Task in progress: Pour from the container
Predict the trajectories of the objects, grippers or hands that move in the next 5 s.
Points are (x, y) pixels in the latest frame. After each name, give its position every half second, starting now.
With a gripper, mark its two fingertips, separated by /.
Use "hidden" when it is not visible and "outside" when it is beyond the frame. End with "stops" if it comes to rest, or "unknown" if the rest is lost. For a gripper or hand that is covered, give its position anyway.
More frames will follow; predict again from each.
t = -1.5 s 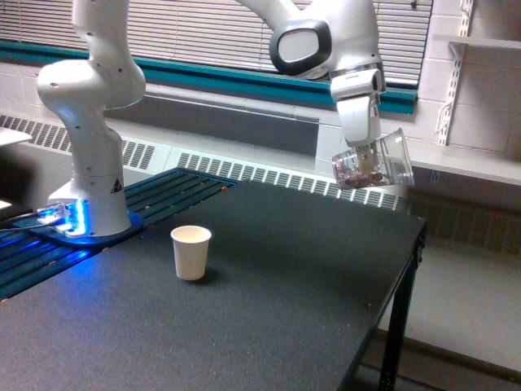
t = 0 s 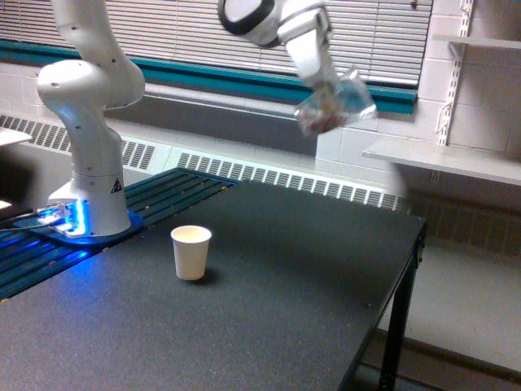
clear plastic container: (335, 105) (291, 144) (256, 169) (236, 185) (220, 193) (206, 195) (201, 190) (198, 185) (191, 180) (184, 178) (184, 178)
gripper: (333, 113)/(334, 113) (291, 153)/(292, 152) (255, 176)/(257, 176) (233, 192)/(234, 191) (223, 199)/(224, 198) (204, 201)/(206, 200) (207, 195)/(208, 194) (208, 189)/(209, 188) (192, 185)/(194, 184) (184, 182)/(186, 182) (184, 181)/(185, 181)

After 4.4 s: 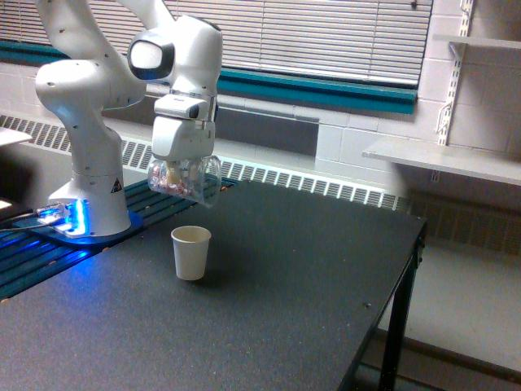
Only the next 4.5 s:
clear plastic container: (185, 178) (183, 178) (185, 178) (177, 185) (170, 191) (170, 188) (169, 182) (162, 176) (154, 170) (150, 166)
gripper: (185, 182)/(186, 182) (184, 182)/(185, 181) (185, 182)/(187, 182) (178, 190)/(180, 190) (168, 197)/(170, 196) (171, 193)/(173, 193) (170, 180)/(172, 180) (158, 166)/(161, 165) (151, 168)/(153, 168) (151, 168)/(153, 168)

